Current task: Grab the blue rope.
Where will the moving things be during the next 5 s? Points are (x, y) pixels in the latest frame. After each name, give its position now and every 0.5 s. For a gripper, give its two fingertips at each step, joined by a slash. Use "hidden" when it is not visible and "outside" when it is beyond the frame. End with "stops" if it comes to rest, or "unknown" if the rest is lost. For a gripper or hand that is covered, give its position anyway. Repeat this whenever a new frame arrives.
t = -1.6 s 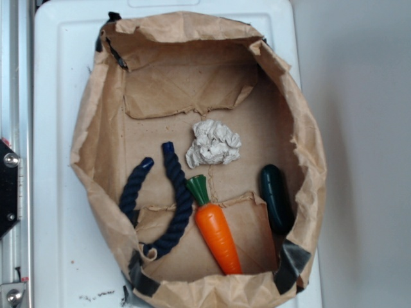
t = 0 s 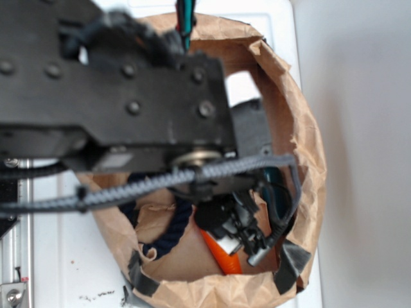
blue rope: (162, 205) (162, 205) (162, 205) (162, 205) (162, 205) (162, 205) (164, 205) (168, 205) (172, 209) (189, 197) (178, 172)
orange toy carrot: (215, 230) (215, 230) (215, 230) (215, 230) (215, 230) (220, 229) (225, 228) (229, 229) (231, 230) (229, 232) (221, 235)
black robot gripper: (164, 191)/(220, 237) (157, 194)/(212, 239) (148, 206)/(203, 247) (142, 224)/(193, 259) (154, 219)/(193, 247) (165, 216)/(196, 236) (175, 219)/(192, 229) (181, 218)/(195, 226) (187, 221)/(200, 230) (213, 181)/(228, 189) (201, 153)/(217, 161)

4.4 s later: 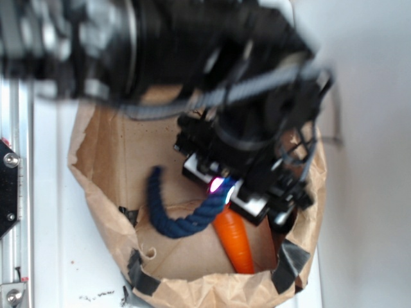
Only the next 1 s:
blue rope: (191, 201) (180, 177) (168, 152)
orange toy carrot: (231, 231) (223, 234) (215, 237)
black robot gripper: (216, 186)/(230, 195) (203, 158)/(219, 167) (191, 130)/(209, 138)

